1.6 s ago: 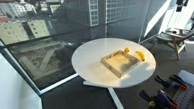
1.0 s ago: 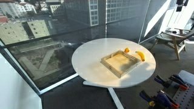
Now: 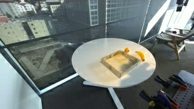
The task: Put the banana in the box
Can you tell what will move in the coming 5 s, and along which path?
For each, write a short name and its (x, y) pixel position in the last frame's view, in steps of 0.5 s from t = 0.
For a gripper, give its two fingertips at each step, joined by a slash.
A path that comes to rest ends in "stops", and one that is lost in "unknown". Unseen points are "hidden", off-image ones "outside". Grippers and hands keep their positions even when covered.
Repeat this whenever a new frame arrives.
gripper: (185, 7)/(179, 12) (185, 7)/(179, 12) (180, 6)/(175, 11) (173, 6)/(169, 9) (169, 8)/(167, 9) (166, 8)/(163, 10) (161, 9)/(157, 11) (157, 13)/(153, 15) (152, 17)/(148, 19) (151, 20)/(147, 23) (152, 24)/(147, 26)

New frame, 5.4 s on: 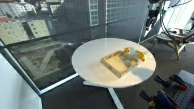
gripper: (152, 28)/(148, 31) (153, 31)/(148, 33) (153, 31)/(148, 33) (153, 31)/(148, 33) (152, 31)/(147, 33) (151, 31)/(146, 33) (151, 32)/(145, 34) (150, 34)/(143, 35) (149, 35)/(142, 36) (147, 38)/(140, 39) (146, 41)/(139, 42)

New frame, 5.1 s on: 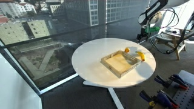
gripper: (146, 41)/(139, 43) (147, 43)/(140, 44) (147, 43)/(140, 44) (147, 43)/(140, 45) (147, 45)/(140, 47) (147, 47)/(140, 49) (148, 50)/(141, 51) (149, 51)/(142, 52) (149, 52)/(142, 53) stops

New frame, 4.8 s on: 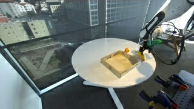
yellow banana: (141, 56) (141, 56) (142, 56) (142, 56) (142, 56) (143, 56) (144, 55) (144, 55) (145, 53) (145, 51) (146, 48)
gripper: (149, 53)/(142, 55) (149, 53)/(142, 55) (149, 54)/(142, 55) (149, 54)/(142, 55) (149, 54)/(142, 55) (149, 54)/(142, 56) (147, 55)/(144, 56) (147, 55)/(144, 56) (147, 53)/(144, 54) (148, 51)/(145, 52) (148, 48)/(145, 49)

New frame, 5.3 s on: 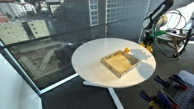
yellow banana: (147, 47) (146, 47) (146, 46) (145, 47) (145, 47) (145, 48) (145, 48) (144, 48) (142, 47) (138, 45) (135, 45)
gripper: (149, 47)/(146, 47) (150, 46)/(147, 47) (149, 46)/(145, 47) (148, 47)/(145, 48) (148, 48)/(145, 49) (148, 48)/(145, 49) (148, 48)/(145, 49) (147, 48)/(144, 49) (144, 46)/(141, 47) (140, 45)/(137, 46) (136, 45)/(134, 46)

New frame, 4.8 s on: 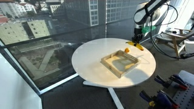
yellow banana: (135, 45) (134, 46) (132, 47) (131, 48) (130, 49) (128, 51) (127, 53) (126, 54) (124, 54) stops
gripper: (138, 45)/(135, 46) (135, 45)/(133, 46) (133, 46)/(131, 47) (132, 47)/(131, 49) (131, 48)/(130, 50) (130, 51)/(128, 53) (129, 52)/(127, 54) (126, 51)/(125, 53) (125, 53)/(124, 54) stops

